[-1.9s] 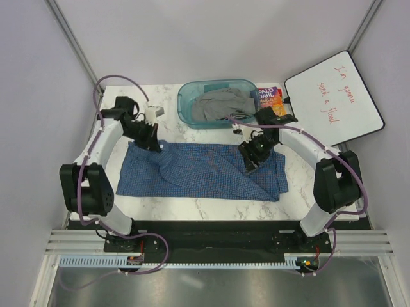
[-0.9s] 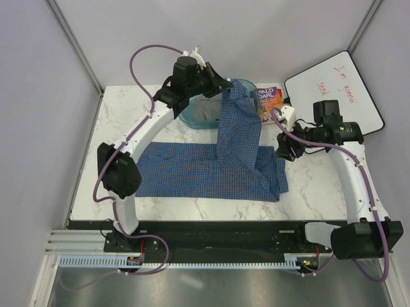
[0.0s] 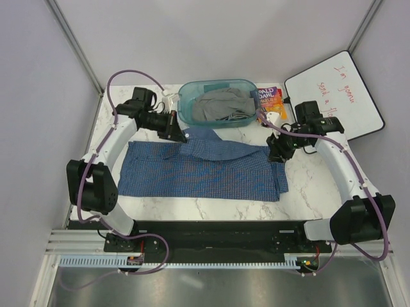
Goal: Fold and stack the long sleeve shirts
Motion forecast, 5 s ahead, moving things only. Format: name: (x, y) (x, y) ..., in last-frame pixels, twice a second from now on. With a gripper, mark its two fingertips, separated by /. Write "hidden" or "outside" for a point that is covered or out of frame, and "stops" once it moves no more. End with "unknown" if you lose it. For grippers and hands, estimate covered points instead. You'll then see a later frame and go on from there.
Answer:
blue checked shirt: (203, 168) (202, 171) (202, 171) (202, 171) (202, 171) (202, 171) (203, 171) (203, 171) (204, 171) (208, 171) (219, 172)
robot's left gripper: (187, 141)/(187, 141) (163, 153)/(163, 153) (148, 154)/(149, 155) (132, 151)/(146, 155) (123, 158)/(136, 157) (119, 168)/(132, 165) (127, 167)/(137, 163) (140, 166)/(146, 165) (147, 166)/(147, 166) (151, 158)/(151, 158) (184, 158)/(184, 158)
robot's right gripper: (267, 160)/(270, 155) (268, 166)/(271, 161) (265, 169)/(268, 164) (249, 170)/(251, 164) (220, 166)/(223, 160) (210, 173)/(213, 168) (210, 175)/(212, 171) (209, 175)/(212, 171) (209, 175)/(212, 170) (223, 162)/(226, 158) (226, 175)/(229, 173)

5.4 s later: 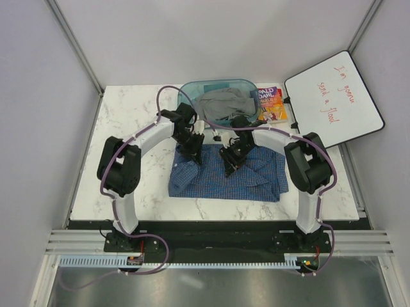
blue checked shirt: (228, 173) (228, 172) (228, 172) (228, 175) (230, 183) (231, 184) (227, 183) (218, 182) (217, 182) (217, 184) (218, 189)
robot's left gripper: (200, 164)/(201, 165) (202, 152)/(210, 156) (182, 147)/(186, 149) (187, 177)/(187, 177) (199, 192)/(199, 192) (199, 165)/(200, 165) (190, 184)/(190, 184) (183, 177)/(184, 187) (191, 216)/(188, 222) (195, 219)/(195, 219) (221, 222)/(221, 222)
robot's right gripper: (226, 176)/(229, 174) (236, 161)/(239, 159) (243, 164)/(246, 162) (248, 167)/(250, 166) (242, 163)/(244, 161) (251, 154)/(254, 151) (252, 167)/(254, 165) (239, 160)/(241, 157) (236, 160)/(238, 157) (235, 159)/(237, 156) (229, 163)/(231, 160)

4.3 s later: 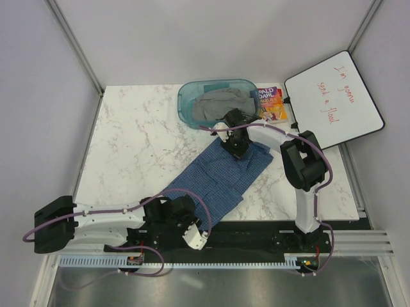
blue checked shirt: (217, 182) (217, 188) (218, 193) (218, 196) (218, 196) (218, 196) (218, 196) (218, 196) (217, 195) (216, 193) (215, 188)
robot's left gripper: (193, 217)/(189, 223) (211, 218)/(211, 218) (224, 233)/(224, 233) (213, 199)/(212, 207) (191, 183)/(195, 189) (191, 187)/(195, 194) (191, 193)/(196, 199) (195, 197)/(195, 198) (191, 198)/(191, 198) (187, 197)/(187, 197) (185, 190)/(185, 190)
robot's right gripper: (236, 160)/(237, 157) (233, 160)/(235, 157) (221, 169)/(222, 166) (214, 146)/(221, 136) (244, 182)/(253, 179) (243, 192)/(253, 192) (239, 199)/(248, 198) (240, 201)/(241, 201) (233, 191)/(233, 191) (236, 191)/(236, 191) (234, 181)/(234, 181)

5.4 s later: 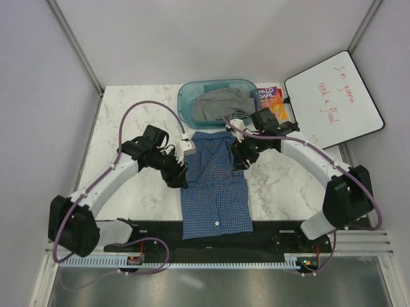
blue checked shirt: (215, 187) (215, 187) (215, 187) (215, 186) (215, 187) (217, 204) (218, 206) (217, 200) (216, 194) (216, 190) (215, 187)
robot's left gripper: (184, 176)/(188, 187) (187, 193)/(189, 198) (205, 203)/(201, 224) (216, 226)/(211, 240) (216, 229)/(216, 230) (216, 246)/(216, 246) (218, 219)/(218, 219) (213, 184)/(213, 184) (214, 173)/(214, 173) (203, 152)/(202, 161) (203, 158)/(204, 165)
robot's right gripper: (233, 169)/(238, 162) (233, 197)/(234, 197) (219, 189)/(220, 186) (216, 200)/(217, 199) (215, 201)/(216, 200) (209, 193)/(211, 189) (219, 160)/(221, 156) (221, 164)/(222, 163) (221, 165)/(222, 164) (222, 156)/(225, 151) (233, 147)/(237, 142)

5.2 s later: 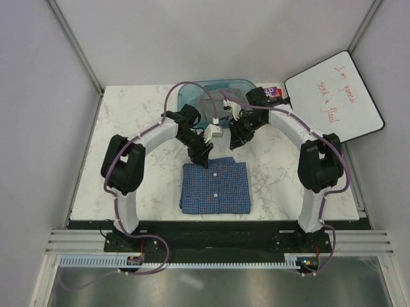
blue checked shirt: (215, 187) (216, 204) (216, 211) (216, 207) (215, 202) (215, 196) (215, 195) (215, 195) (214, 192) (213, 179) (211, 175)
robot's left gripper: (207, 161)/(208, 168) (207, 199)/(207, 200) (208, 191)/(207, 199) (208, 192)/(208, 192) (208, 183)/(208, 183) (209, 172)/(209, 172) (204, 162)/(205, 170) (184, 163)/(188, 170) (186, 169)/(187, 170) (187, 157)/(187, 157) (176, 138)/(185, 147)
robot's right gripper: (231, 148)/(233, 145) (236, 151)/(238, 150) (222, 165)/(223, 164) (218, 172)/(218, 172) (213, 175)/(214, 175) (213, 175)/(213, 174) (218, 159)/(221, 156) (232, 157)/(237, 149) (238, 167)/(239, 166) (238, 154)/(238, 154) (232, 135)/(245, 126)

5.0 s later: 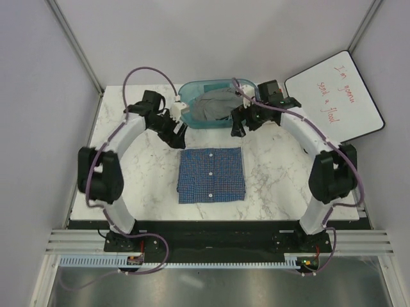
blue checked shirt: (211, 175) (211, 175) (211, 176) (211, 176) (214, 179) (218, 184) (217, 184) (217, 184) (208, 175) (190, 158) (178, 146)
robot's left gripper: (176, 138)/(185, 147) (190, 153)/(195, 165) (195, 193)/(203, 190) (196, 182)/(202, 181) (199, 168)/(206, 163) (189, 171)/(195, 168) (182, 163)/(191, 162) (196, 172)/(202, 169) (202, 171)/(202, 171) (186, 162)/(186, 162) (172, 128)/(172, 128)
robot's right gripper: (232, 135)/(245, 126) (218, 147)/(226, 140) (212, 188)/(220, 190) (218, 175)/(225, 171) (218, 170)/(226, 167) (217, 169)/(221, 161) (222, 176)/(224, 171) (222, 177)/(224, 174) (222, 177)/(224, 174) (231, 157)/(236, 153) (234, 155)/(238, 152)

